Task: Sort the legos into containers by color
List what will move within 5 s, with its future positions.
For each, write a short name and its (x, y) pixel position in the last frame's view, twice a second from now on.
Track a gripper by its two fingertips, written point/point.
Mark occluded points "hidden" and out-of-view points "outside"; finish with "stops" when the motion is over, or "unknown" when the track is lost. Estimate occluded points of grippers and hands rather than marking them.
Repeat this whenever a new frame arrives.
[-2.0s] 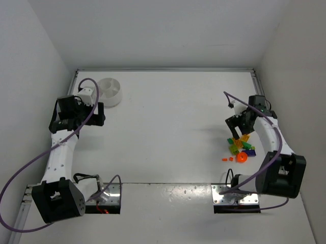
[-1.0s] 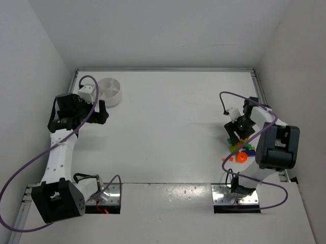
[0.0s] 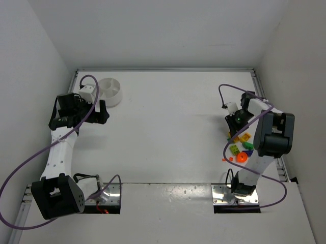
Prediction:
yellow lego brick: (234, 137) (230, 134) (228, 132) (212, 110) (185, 106) (170, 116) (169, 124) (169, 128) (168, 128) (169, 128) (171, 132)
small green lego: (230, 140) (228, 140) (227, 139) (211, 120) (186, 117) (173, 126) (173, 133) (173, 137) (172, 137) (173, 136) (166, 137)
robot's left gripper: (92, 112)/(109, 115) (92, 109)/(108, 113) (93, 109)/(109, 113) (107, 104)/(119, 107) (139, 105)/(146, 106) (151, 114)/(158, 114) (160, 125)/(165, 123) (164, 125)/(167, 123) (167, 125)/(169, 123) (169, 128)/(170, 127) (169, 130)/(170, 129)
robot's right gripper: (232, 137)/(236, 135) (226, 136)/(232, 133) (227, 137)/(231, 135) (212, 114)/(216, 112) (184, 111)/(186, 108) (170, 122)/(172, 118) (170, 129)/(172, 125) (171, 133)/(173, 129) (170, 133)/(172, 129) (171, 132)/(173, 127) (177, 137)/(180, 130)

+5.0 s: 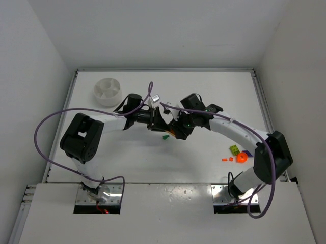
yellow lego brick: (171, 132) (148, 116) (106, 85) (92, 92) (93, 89) (95, 89) (97, 91) (98, 92) hidden hidden hidden
robot's left gripper: (169, 130)/(170, 129) (145, 117)/(147, 116) (98, 84)/(102, 84) (89, 92)/(93, 92) (89, 88)/(93, 88) (92, 89)/(95, 88) (92, 89)/(97, 88) (91, 83)/(98, 81) (102, 91)/(113, 94) (109, 103)/(120, 107) (109, 103)/(120, 107)
robot's right gripper: (177, 137)/(181, 130) (188, 137)/(195, 127) (196, 135)/(204, 126) (196, 134)/(204, 126) (196, 135)/(204, 126) (195, 135)/(204, 127) (195, 135)/(204, 127) (199, 134)/(207, 126) (223, 139)/(231, 133) (243, 136)/(254, 131) (242, 133)/(256, 129)

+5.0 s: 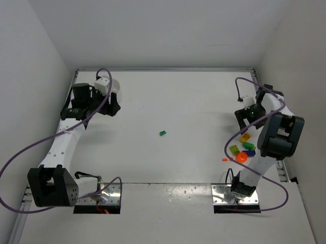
yellow lego brick: (245, 138) (245, 138) (245, 138) (244, 138) (242, 137) (238, 135) (237, 134) (236, 134) (226, 126) (195, 113) (161, 117)
robot's left gripper: (109, 103)/(120, 107) (109, 102)/(120, 105) (108, 102)/(119, 105) (107, 102)/(118, 105) (107, 102)/(118, 105) (111, 103)/(121, 106) (109, 101)/(120, 105) (108, 102)/(119, 106) (108, 105)/(119, 107) (128, 109)/(134, 112) (143, 113)/(147, 114)
robot's right gripper: (242, 133)/(256, 129) (237, 136)/(253, 137) (238, 136)/(251, 139) (239, 142)/(246, 144) (235, 142)/(244, 143) (228, 136)/(237, 131) (229, 134)/(239, 130) (234, 136)/(242, 134) (232, 136)/(236, 135) (193, 115)/(195, 112) (163, 124)/(164, 120)

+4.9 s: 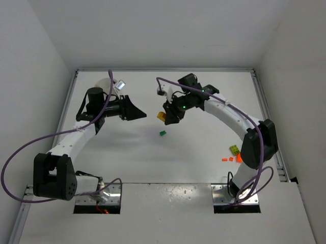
yellow lego brick: (162, 117) (151, 120) (147, 120) (146, 119) (132, 108) (107, 94) (96, 89) (96, 89) (97, 91) hidden (97, 91)
robot's left gripper: (142, 113)/(146, 115) (144, 115)/(148, 115) (147, 117)/(149, 117) (148, 119)/(149, 118) (132, 109)/(134, 109) (95, 87)/(99, 85) (92, 90)/(96, 88) (92, 89)/(95, 87) (95, 91)/(102, 88) (87, 78)/(98, 77) (98, 93)/(109, 96)
robot's right gripper: (166, 122)/(168, 118) (155, 125)/(156, 120) (151, 125)/(152, 121) (152, 123)/(153, 118) (158, 130)/(162, 117) (180, 125)/(188, 113) (181, 121)/(190, 110) (181, 121)/(190, 110) (188, 119)/(201, 109) (214, 121)/(227, 115) (231, 147)/(243, 140)

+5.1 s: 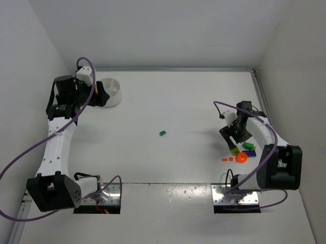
lime green lego brick: (234, 150) (234, 150) (232, 148) (200, 110) (182, 106) (170, 108) (168, 110) (167, 111) (158, 106) (145, 99) (138, 94)
robot's left gripper: (98, 93)/(109, 96) (99, 97)/(110, 100) (100, 99)/(111, 101) (113, 110)/(123, 113) (137, 110)/(146, 113) (165, 102)/(173, 106) (161, 105)/(171, 107) (161, 107)/(171, 109) (164, 108)/(169, 110) (158, 111)/(161, 112) (125, 93)/(129, 95)
robot's right gripper: (231, 148)/(243, 141) (229, 153)/(239, 147) (229, 150)/(233, 148) (199, 106)/(203, 105) (179, 104)/(182, 107) (166, 106)/(169, 110) (165, 109)/(167, 114) (164, 106)/(166, 111) (164, 106)/(165, 111) (170, 100)/(174, 110) (193, 98)/(202, 96)

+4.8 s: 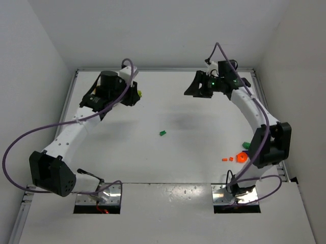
lime green lego brick: (138, 94) hidden hidden hidden (112, 94) (111, 94) (111, 95) hidden hidden hidden hidden
robot's left gripper: (136, 96)/(140, 98) (104, 90)/(108, 93) (99, 88)/(102, 91) (105, 94)/(108, 96) (105, 92)/(110, 96) (104, 80)/(113, 87) (108, 85)/(119, 93) (111, 94)/(122, 101) (115, 97)/(126, 104) (116, 98)/(127, 105) (117, 101)/(127, 108)
robot's right gripper: (185, 93)/(193, 95) (199, 107)/(208, 104) (200, 108)/(210, 104) (200, 109)/(209, 105) (201, 109)/(210, 106) (211, 115)/(221, 111) (236, 138)/(246, 133) (249, 140)/(259, 136) (256, 145)/(262, 144) (260, 151)/(264, 150) (257, 150)/(260, 150)

